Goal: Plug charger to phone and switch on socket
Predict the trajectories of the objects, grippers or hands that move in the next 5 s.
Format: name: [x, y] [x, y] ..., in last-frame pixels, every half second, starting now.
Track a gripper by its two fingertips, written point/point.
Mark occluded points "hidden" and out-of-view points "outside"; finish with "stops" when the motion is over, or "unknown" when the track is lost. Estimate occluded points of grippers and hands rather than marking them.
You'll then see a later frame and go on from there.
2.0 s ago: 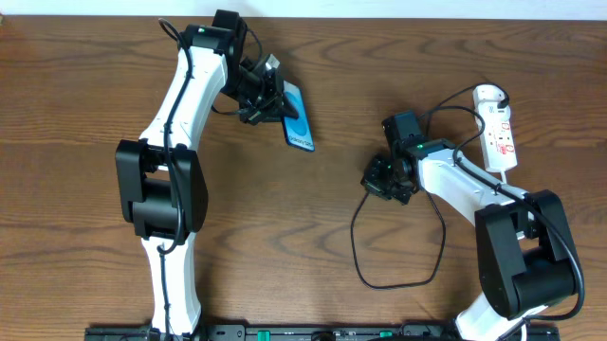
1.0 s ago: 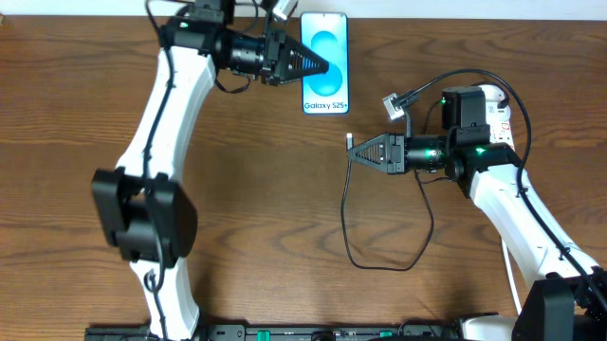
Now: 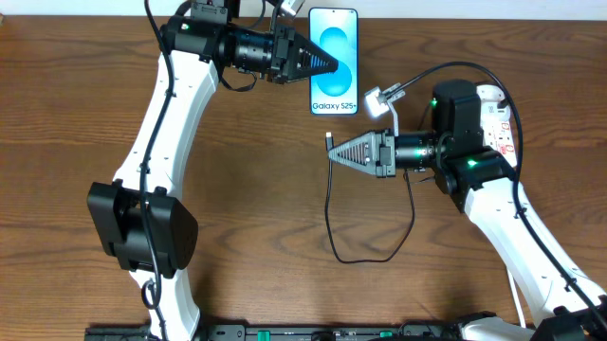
blue-screen smartphone: [333, 62] [333, 62] [333, 62] [333, 62] [333, 62] [333, 61] [332, 60] [332, 60] [331, 63] [324, 81] [318, 115]
robot's left gripper: [337, 66]/[338, 66] [337, 66]/[338, 66] [337, 66]/[337, 66] [337, 66]/[337, 66] [337, 66]/[337, 66] [337, 66]/[337, 66] [337, 66]/[337, 66] [337, 66]/[337, 65] [337, 66]/[337, 66] [320, 84]/[321, 84] [294, 125]/[296, 124]
robot's right gripper: [331, 153]/[331, 153] [331, 142]/[331, 142] [334, 139]/[334, 139] [334, 138]/[334, 138] [334, 137]/[334, 137] [334, 137]/[334, 137] [334, 135]/[334, 135] [333, 132]/[333, 132] [334, 129]/[335, 129] [335, 137]/[353, 147] [365, 158]/[401, 177]

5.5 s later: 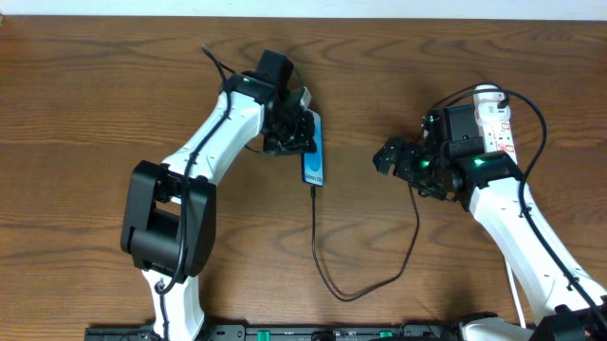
blue-screen smartphone: [312, 148] [328, 156] [330, 161] [333, 167] stops
black charging cable: [405, 199] [414, 199] stops
robot's left gripper: [316, 150]/[317, 150] [332, 157]/[334, 157] [334, 164]/[335, 164] [337, 171]/[338, 171] [337, 171]/[340, 171] [334, 172]/[342, 170] [330, 171]/[341, 169] [326, 170]/[337, 169] [315, 173]/[327, 172] [266, 139]/[304, 137] [222, 93]/[268, 91]
robot's right gripper: [376, 159]/[414, 178] [382, 157]/[419, 177] [382, 157]/[419, 178] [382, 157]/[419, 178] [382, 158]/[419, 178] [382, 158]/[419, 178] [382, 158]/[419, 178] [382, 159]/[420, 180] [384, 163]/[422, 184] [399, 162]/[440, 181] [483, 112]/[528, 140]

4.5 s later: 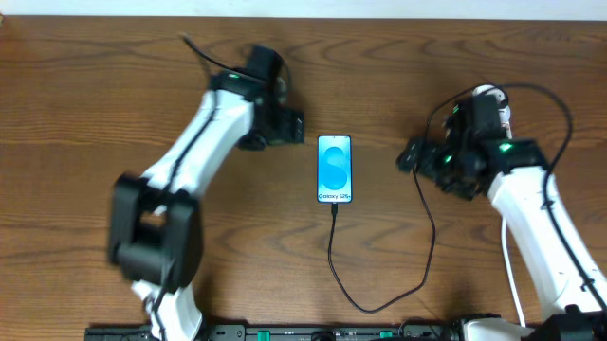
robot's left gripper: [266, 139]/[304, 137] [222, 93]/[268, 91] stops
robot's right gripper: [399, 162]/[440, 181] [483, 112]/[528, 140] [530, 113]/[566, 147] [519, 125]/[553, 157] [517, 119]/[549, 151] [517, 124]/[546, 157] [517, 124]/[543, 158] [511, 124]/[536, 158] stops

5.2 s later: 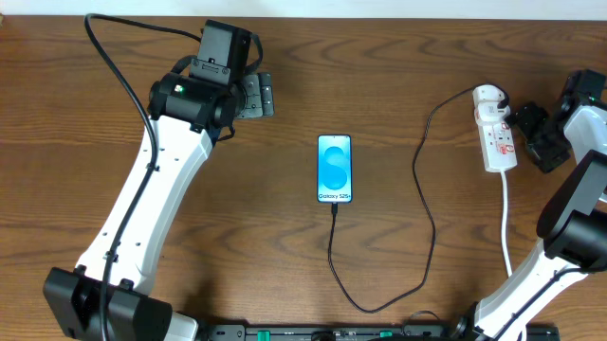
robot's right gripper: [511, 126]/[537, 159] [510, 125]/[536, 158] [509, 125]/[535, 158] [508, 125]/[534, 158] [505, 125]/[532, 158] [496, 129]/[524, 162] [515, 123]/[548, 161] [443, 150]/[487, 169] [426, 188]/[471, 202] [426, 191]/[471, 205] [422, 183]/[469, 183]

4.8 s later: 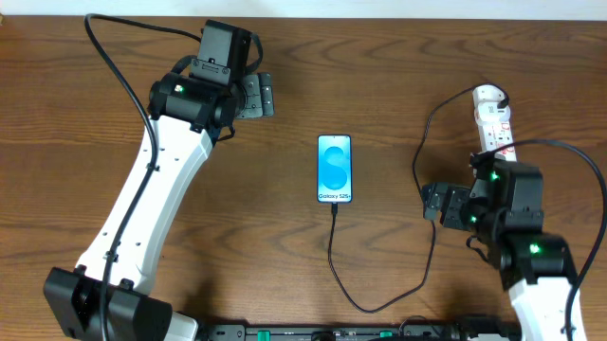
robot's left gripper: [220, 92]/[266, 91] [220, 92]/[266, 91] [220, 92]/[266, 91] [220, 92]/[266, 91] [220, 92]/[266, 91] [220, 92]/[266, 91] [220, 92]/[266, 91] [220, 92]/[266, 91] [216, 113]/[262, 114] [183, 156]/[231, 153] [197, 163]/[241, 165]
robot's right gripper: [424, 189]/[470, 196] [421, 184]/[470, 176] [421, 198]/[472, 186] [432, 193]/[486, 185] [436, 195]/[488, 192] stops

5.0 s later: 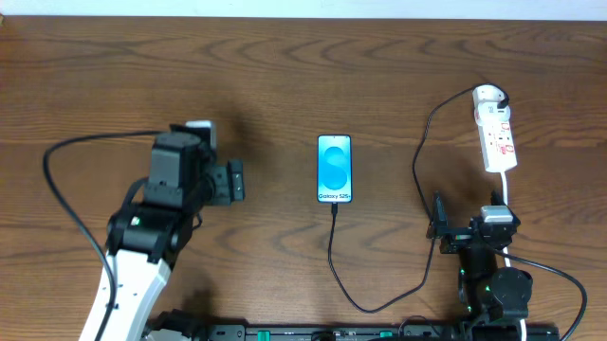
robot's left gripper: [197, 163]/[241, 165] [182, 183]/[226, 185] [188, 184]/[231, 188] [187, 188]/[230, 194] [185, 188]/[228, 196] [179, 191]/[223, 198] [176, 191]/[221, 198] stops

